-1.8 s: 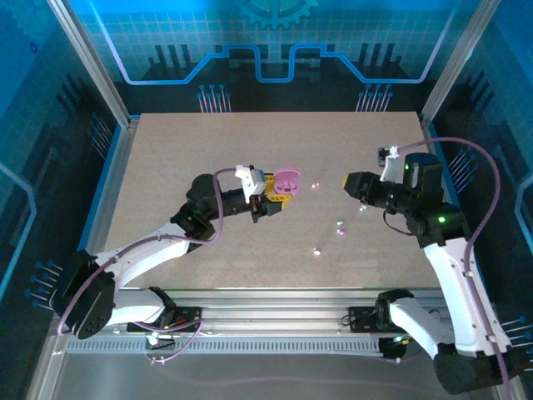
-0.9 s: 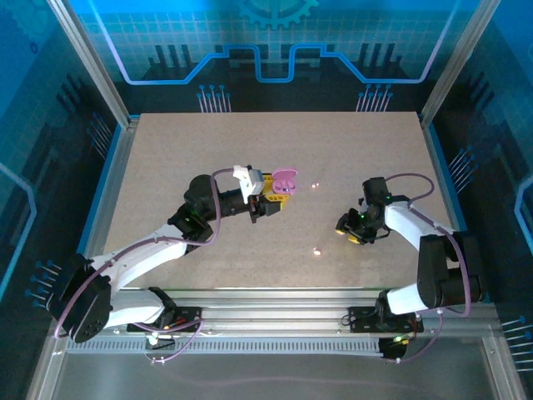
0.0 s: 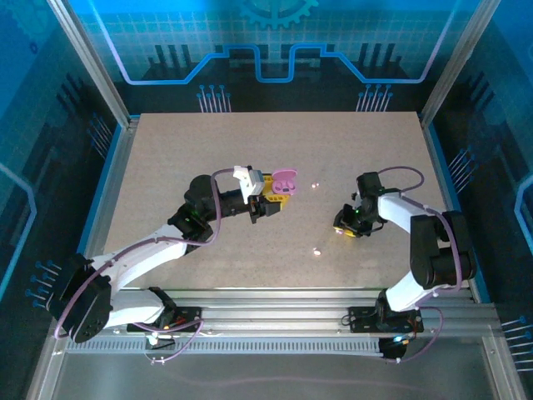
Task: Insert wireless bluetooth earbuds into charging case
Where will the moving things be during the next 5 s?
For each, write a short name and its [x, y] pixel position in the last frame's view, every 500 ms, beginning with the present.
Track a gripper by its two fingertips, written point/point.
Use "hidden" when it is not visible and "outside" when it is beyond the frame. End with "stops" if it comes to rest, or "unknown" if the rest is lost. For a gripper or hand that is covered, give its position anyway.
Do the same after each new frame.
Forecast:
purple earbud: [339, 232] [331, 228] [326, 226] [325, 225] [325, 225] [325, 226] [325, 227] [325, 228] [326, 228] [321, 223] [311, 195]
robot's right gripper: [339, 225]/[347, 230] [331, 221]/[339, 225] [324, 219]/[333, 222] [322, 217]/[331, 219] [321, 218]/[328, 219] [323, 220]/[328, 220] [322, 221]/[329, 221] [323, 224]/[329, 223] [324, 224]/[329, 223] [319, 216]/[322, 217] [308, 183]/[310, 185]

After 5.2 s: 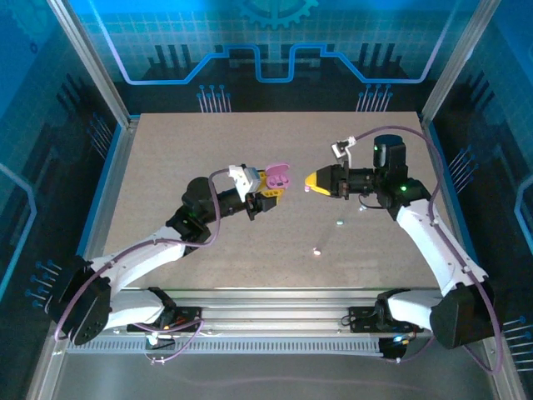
purple charging case: [277, 177] [283, 179] [285, 181] [286, 183] [286, 183] [286, 183] [286, 183] [286, 182] [288, 184] stops
purple earbud: [307, 188] [298, 185] [288, 188] [281, 189] stops
robot's left gripper: [275, 176]/[282, 186] [282, 178]/[288, 189] [285, 181]/[291, 192] stops
robot's right gripper: [308, 178]/[308, 180] [299, 174]/[300, 175] [288, 177]/[291, 178] [284, 177]/[287, 178] [281, 178]/[284, 179] [281, 178]/[287, 180] [283, 178]/[289, 179] [287, 175]/[294, 176] [306, 162]/[317, 166] [292, 162]/[303, 169] [293, 169]/[304, 175]

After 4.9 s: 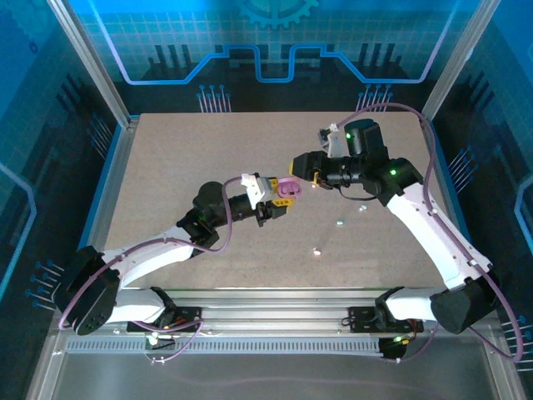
purple charging case: [289, 188] [289, 189] [289, 189] [288, 187] [288, 186] [291, 189] [291, 190] [277, 186] stops
robot's left gripper: [288, 184]/[293, 195] [288, 184]/[293, 195] [288, 182]/[294, 193] [288, 181]/[294, 194] [285, 174]/[296, 197] [270, 169]/[288, 195] [243, 160]/[270, 176] [231, 163]/[259, 174] [230, 165]/[258, 174] [219, 168]/[247, 172] [173, 207]/[188, 194]
robot's right gripper: [292, 165]/[303, 172] [298, 178]/[306, 186] [291, 179]/[295, 186] [292, 181]/[294, 184] [293, 178]/[295, 182] [303, 175]/[307, 178] [292, 182]/[297, 186] [279, 178]/[283, 181] [279, 178]/[287, 183] [280, 176]/[293, 182] [292, 167]/[307, 172]

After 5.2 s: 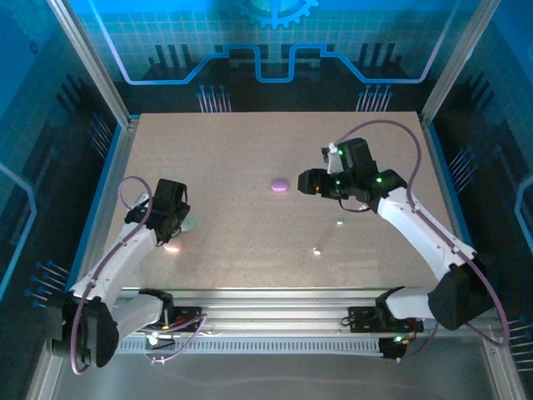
pink charging case: [172, 246] [172, 246] [172, 246] [193, 242] [213, 239] [245, 224] [260, 216] [265, 209] [273, 199] [280, 188] [284, 181]
robot's left gripper: [161, 227]/[174, 209] [161, 248]/[172, 228] [163, 251]/[171, 234] [168, 249]/[172, 239] [199, 249]/[204, 238] [248, 227]/[253, 216] [254, 221]/[258, 209] [257, 217]/[261, 206] [255, 217]/[261, 202] [247, 178]/[267, 171] [262, 181]/[273, 207]
robot's right gripper: [301, 180]/[317, 185] [309, 188]/[325, 193] [310, 189]/[326, 194] [310, 191]/[326, 196] [309, 198]/[325, 203] [291, 210]/[302, 215] [266, 213]/[276, 215] [261, 208]/[269, 210] [261, 206]/[265, 208] [282, 185]/[284, 188] [290, 174]/[291, 177]

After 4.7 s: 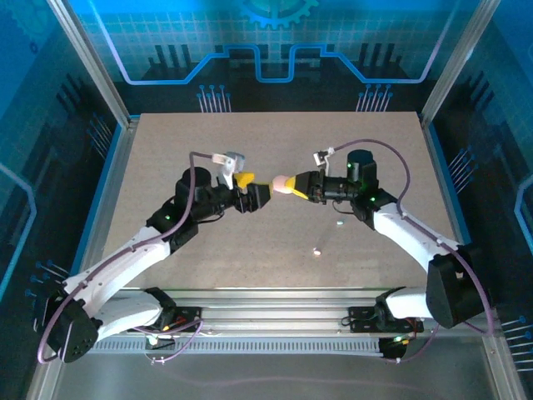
robot's left gripper: [251, 174]/[270, 184] [267, 181]/[276, 208] [277, 178]/[284, 202] [280, 179]/[285, 196] [280, 181]/[283, 194] [282, 185]/[285, 198] [278, 177]/[284, 200] [280, 173]/[286, 192] [281, 175]/[285, 188] [280, 184]/[283, 195] [282, 186]/[284, 197]
robot's right gripper: [289, 181]/[290, 184] [290, 176]/[291, 179] [290, 182]/[291, 185] [287, 185]/[288, 188] [287, 185]/[289, 189] [287, 186]/[290, 189] [286, 183]/[288, 186] [286, 177]/[287, 181] [286, 175]/[287, 179] [301, 174]/[309, 175] [296, 210]/[305, 190]

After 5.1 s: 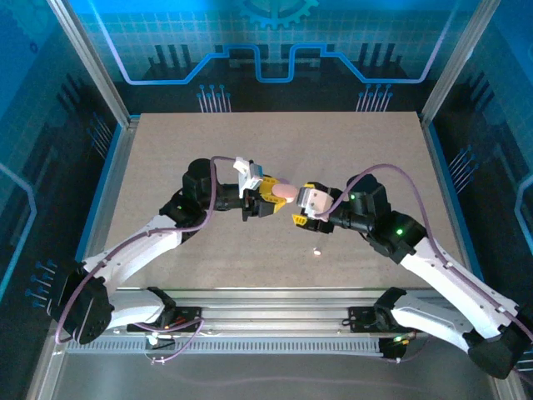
pink charging case: [285, 192] [282, 186] [280, 183] [282, 183] [282, 182] [282, 179] stops
robot's left gripper: [282, 186]/[284, 197] [280, 182]/[283, 193] [277, 177]/[281, 189] [281, 177]/[284, 189] [281, 173]/[286, 191] [281, 169]/[288, 190] [282, 171]/[287, 184] [283, 170]/[288, 184] [284, 170]/[289, 185] [285, 174]/[289, 186] [285, 174]/[289, 185]
robot's right gripper: [295, 209]/[304, 188] [302, 192]/[315, 170] [298, 170]/[305, 176] [287, 174]/[291, 183] [287, 177]/[288, 180] [288, 172]/[288, 176] [288, 170]/[288, 174] [288, 170]/[288, 173] [288, 169]/[288, 172] [290, 171]/[290, 176] [306, 169]/[318, 168]

